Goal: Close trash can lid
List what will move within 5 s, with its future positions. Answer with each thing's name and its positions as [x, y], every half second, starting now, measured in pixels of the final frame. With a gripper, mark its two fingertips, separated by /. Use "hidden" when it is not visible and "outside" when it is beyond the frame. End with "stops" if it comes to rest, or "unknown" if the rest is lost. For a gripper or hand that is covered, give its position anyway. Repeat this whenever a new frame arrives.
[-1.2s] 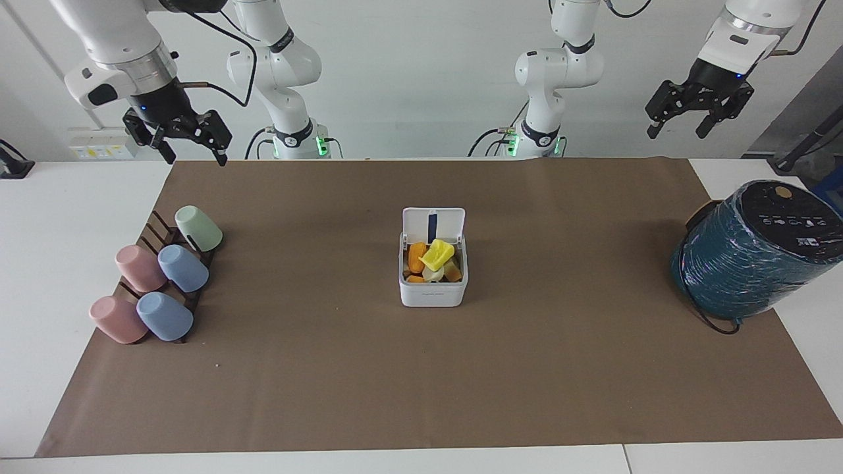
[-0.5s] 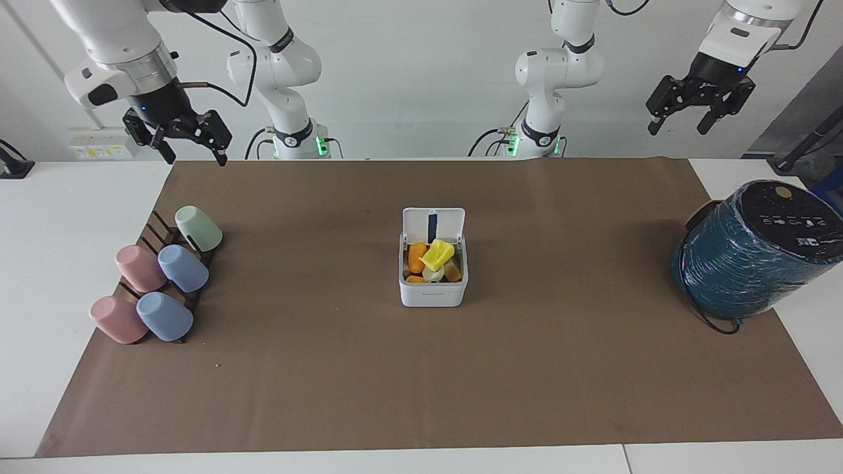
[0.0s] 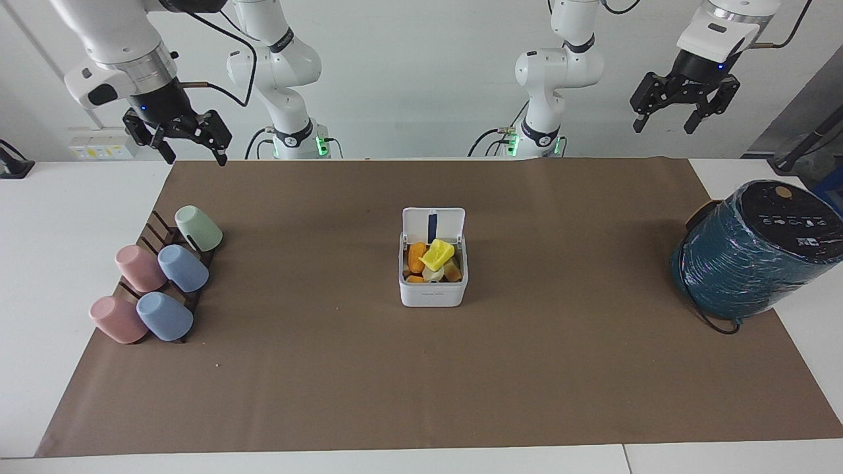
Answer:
white trash can lid: [433, 225] [433, 225] [433, 225] [433, 225] [433, 225] [433, 226] [433, 232] [433, 242] [433, 253] stops
robot's left gripper: [641, 129]/[689, 130] [600, 128]/[650, 132] [532, 144]/[564, 149] [482, 161]/[482, 161] [461, 183]/[461, 183] [443, 208]/[443, 209] [439, 224]/[440, 224] [447, 241]/[447, 241] [446, 262]/[447, 263] [446, 268]/[446, 268] [449, 259]/[450, 259]

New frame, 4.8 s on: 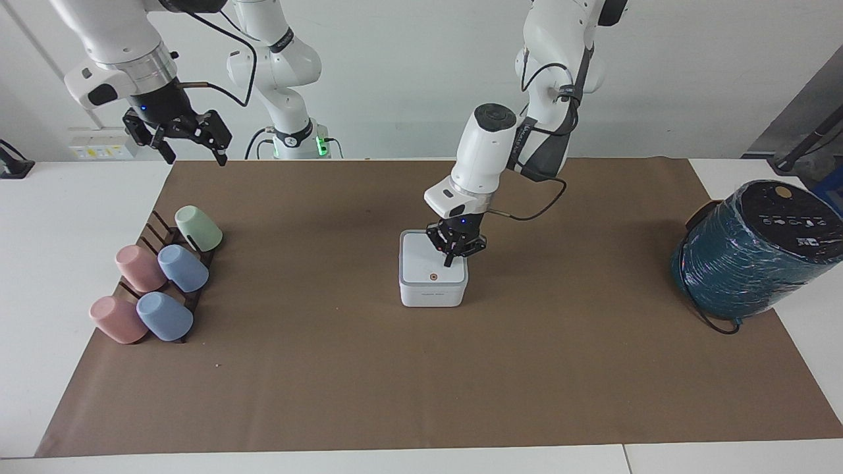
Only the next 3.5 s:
robot's left gripper: [446, 266]/[447, 266] [453, 254]/[454, 254] [509, 232]/[536, 234] [566, 204]/[611, 205] [577, 185]/[623, 186] [604, 186]/[647, 185] [626, 170]/[671, 171] [640, 167]/[686, 167]

